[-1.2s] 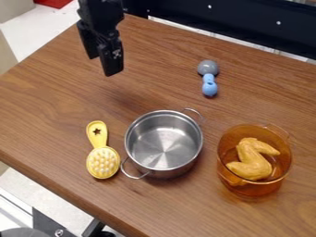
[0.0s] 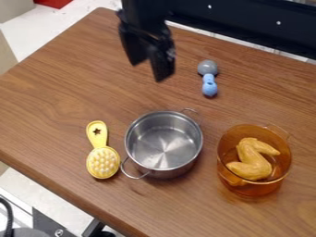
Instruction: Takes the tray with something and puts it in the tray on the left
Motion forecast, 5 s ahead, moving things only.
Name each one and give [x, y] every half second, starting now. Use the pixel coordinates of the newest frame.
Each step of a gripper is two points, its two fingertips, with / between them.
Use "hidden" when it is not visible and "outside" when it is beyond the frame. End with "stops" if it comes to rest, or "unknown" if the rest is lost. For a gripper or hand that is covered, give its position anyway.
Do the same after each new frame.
orange transparent pot: [254, 160] [254, 160] [254, 160] [254, 160] [254, 160] [255, 160] [254, 161] [254, 151] [231, 134] [178, 120] [162, 124]
toy chicken wing: [253, 160] [253, 160] [253, 160] [253, 160] [253, 160] [253, 160] [253, 162] [253, 151] [230, 133] [180, 121] [164, 124]
black robot gripper: [137, 64]/[161, 80] [179, 95]/[209, 118] [194, 106]/[226, 130] [203, 115]/[236, 137] [212, 126]/[242, 147] [217, 136]/[239, 152] [219, 141]/[230, 149] [219, 130]/[226, 135] [197, 112]/[203, 116] [147, 100]/[153, 103] [131, 104]/[138, 108]

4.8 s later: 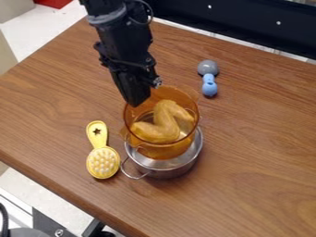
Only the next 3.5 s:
orange transparent pot: [161, 122] [163, 126] [164, 130] [165, 134] [165, 137] stops
toy chicken wing: [163, 123] [164, 127] [165, 132] [165, 136] [165, 139] stops
black robot gripper: [130, 103]/[137, 106] [133, 107]/[139, 110] [135, 110]/[141, 114] [135, 112]/[144, 117] [128, 104]/[149, 115] [126, 98]/[156, 115] [144, 97]/[173, 117] [189, 95]/[221, 119]

